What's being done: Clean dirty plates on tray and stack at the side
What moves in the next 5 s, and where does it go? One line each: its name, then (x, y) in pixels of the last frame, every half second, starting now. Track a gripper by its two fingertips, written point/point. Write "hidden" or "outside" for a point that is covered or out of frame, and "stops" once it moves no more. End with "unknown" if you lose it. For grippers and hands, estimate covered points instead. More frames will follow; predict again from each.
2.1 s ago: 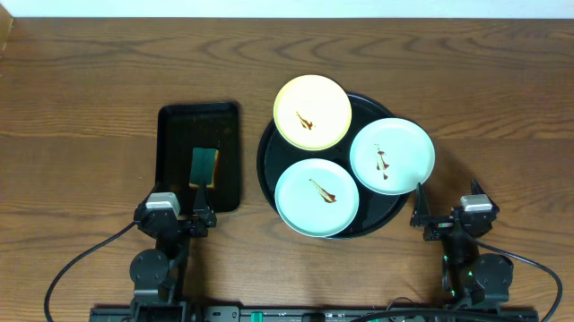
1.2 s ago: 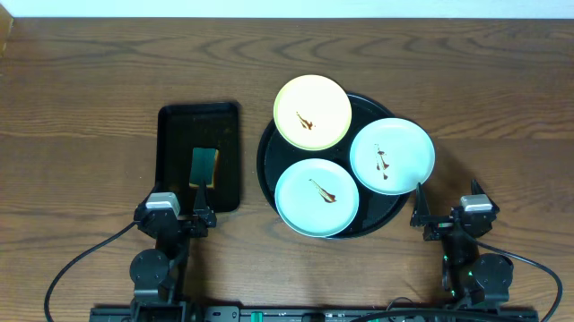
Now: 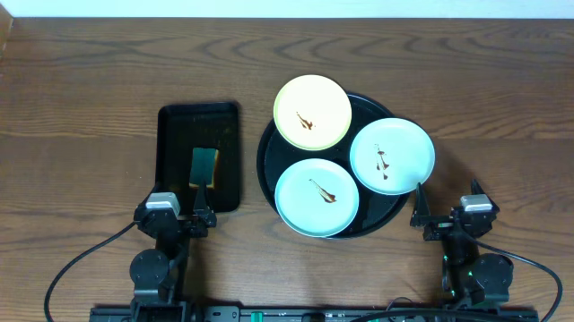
robot's left gripper: (162, 183)/(203, 182) (165, 190)/(205, 188) (165, 192)/(205, 187) (172, 184)/(212, 179) (177, 154)/(214, 149) (186, 167)/(215, 163) (193, 171)/(212, 168) (197, 171)/(209, 170) (206, 172)/(209, 172) (204, 167)/(206, 167) (216, 171)/(217, 171)
robot's right gripper: (419, 184)/(469, 181) (419, 185)/(467, 183) (410, 185)/(454, 186) (394, 172)/(433, 172) (378, 186)/(412, 182) (366, 195)/(397, 190) stops

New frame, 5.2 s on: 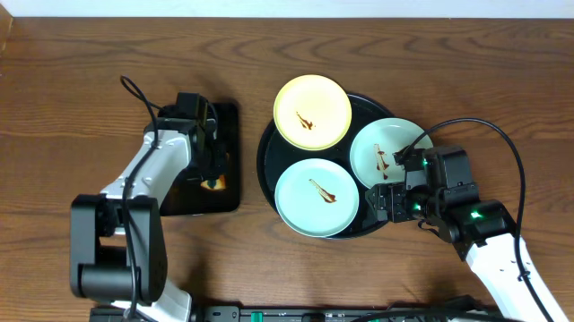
green and yellow sponge: (214, 171) (214, 162) (217, 153) (213, 142) (213, 140) (213, 141) (213, 144) (213, 147) (215, 148) (245, 149) (298, 169)
light blue plate with a sauce streak: (317, 198) (317, 198) (317, 198) (317, 198) (317, 198) (317, 198) (317, 198) (319, 205) (319, 210) stops
robot's left gripper: (214, 172)/(215, 172) (208, 161)/(210, 161) (213, 155)/(215, 155) (210, 145)/(212, 145) (208, 142)/(210, 142) (208, 144)/(210, 144) (208, 149)/(210, 149) (208, 149)/(210, 149) (211, 150)/(213, 150) (230, 149)/(232, 149) (317, 166)/(319, 167)
robot's right gripper: (367, 195)/(400, 190) (365, 197)/(391, 192) (357, 199)/(383, 193) (358, 198)/(385, 192) (358, 198)/(383, 193) (356, 203)/(378, 201) (349, 207)/(363, 206) (356, 206)/(357, 206) stops

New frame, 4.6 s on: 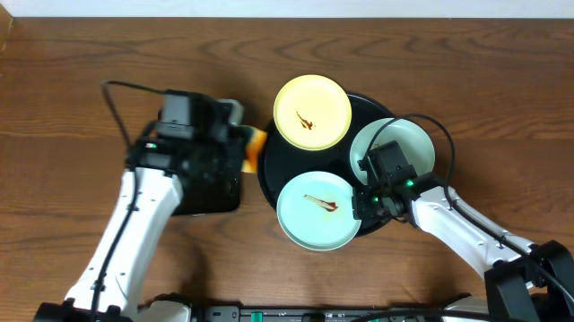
green and yellow sponge: (252, 149) (309, 174) (337, 189) (339, 199) (327, 200) (300, 182) (267, 168) (222, 162) (207, 158) (201, 167) (204, 165)
robot's left gripper: (246, 152)/(248, 152) (326, 172)/(327, 173) (334, 194)/(336, 194) (343, 208)/(345, 208) (323, 206)/(325, 206) (290, 190)/(291, 189) (265, 164)/(267, 164) (217, 159)/(219, 158) (198, 159)/(200, 158) (197, 170)/(199, 169) (196, 163)/(197, 162)

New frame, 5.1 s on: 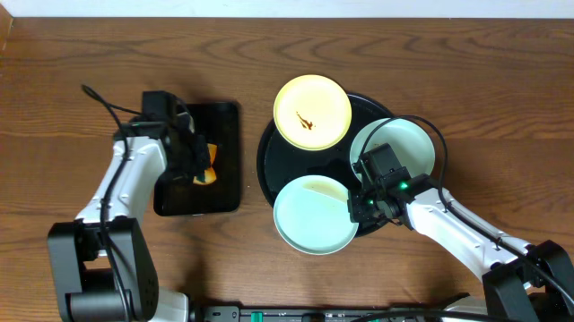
green and yellow sponge: (205, 165) (205, 172) stops
light blue plate with a sauce streak: (316, 215) (316, 215) (317, 215) (319, 199) (344, 175) (345, 162) (328, 139) (335, 131) (350, 146) (434, 128) (488, 135)
robot's left gripper: (200, 165)/(202, 165) (200, 178)/(201, 178) stops
robot's right gripper: (353, 208)/(354, 208) (351, 209)/(356, 208) (354, 212)/(356, 212) (354, 194)/(354, 194) (378, 156)/(378, 156) (373, 144)/(373, 144) (356, 128)/(356, 128) (360, 123)/(360, 123) (378, 132)/(378, 132) (478, 127)/(478, 127) (530, 159)/(530, 159)

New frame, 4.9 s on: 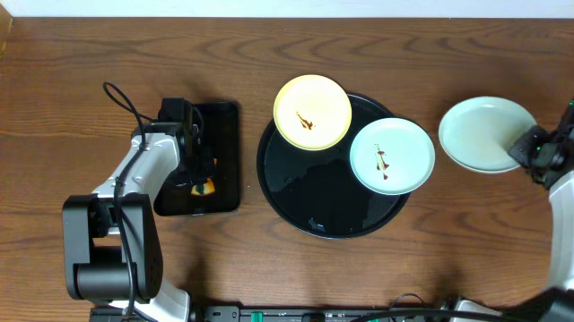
green and yellow sponge: (205, 176) (205, 176) (205, 176) (205, 176) (205, 176) (205, 177) (208, 176) (224, 166) (279, 178) (330, 191) (323, 194)
light blue plate with a sauce streak: (488, 134) (491, 140) (485, 153) stops
light blue plate with sauce drops: (392, 156) (392, 156) (392, 156) (392, 156) (392, 156) (390, 159) (380, 169) (356, 180) (340, 189) (328, 194) (323, 190)
robot's left gripper: (200, 179)/(201, 178) (200, 179)/(201, 179) (199, 179)/(201, 179) (200, 179)/(201, 179) (199, 180)/(201, 179) (199, 180)/(201, 179) (199, 181)/(201, 181) (215, 166)/(216, 166) (286, 171)/(288, 171) (335, 200)/(337, 200) (326, 209)/(327, 209)
robot's right gripper: (531, 153)/(531, 153) (530, 162)/(530, 162) (513, 156)/(524, 167) (434, 146)/(445, 149) (427, 150)/(437, 151) (431, 167)/(431, 167) (418, 171)/(418, 171) (391, 178)/(391, 178) (368, 187)/(368, 187) stops

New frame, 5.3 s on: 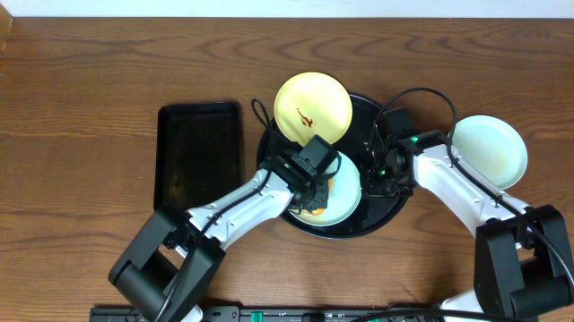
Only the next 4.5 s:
green and yellow sponge: (318, 196) (312, 184) (312, 182) (303, 179) (266, 169) (229, 158) (203, 158) (196, 167) (200, 169) (203, 172)
robot's left gripper: (312, 197)/(314, 197) (309, 185)/(311, 185) (312, 182)/(314, 182) (299, 183)/(301, 183) (283, 169)/(285, 169) (226, 159)/(228, 158) (201, 160)/(202, 160) (187, 169)/(189, 169) (200, 168)/(202, 168) (200, 174)/(202, 174)
robot's right gripper: (367, 193)/(367, 193) (366, 191)/(366, 191) (347, 185)/(347, 185) (350, 196)/(350, 196) (352, 195)/(352, 195) (365, 174)/(375, 174) (362, 178)/(371, 178) stops

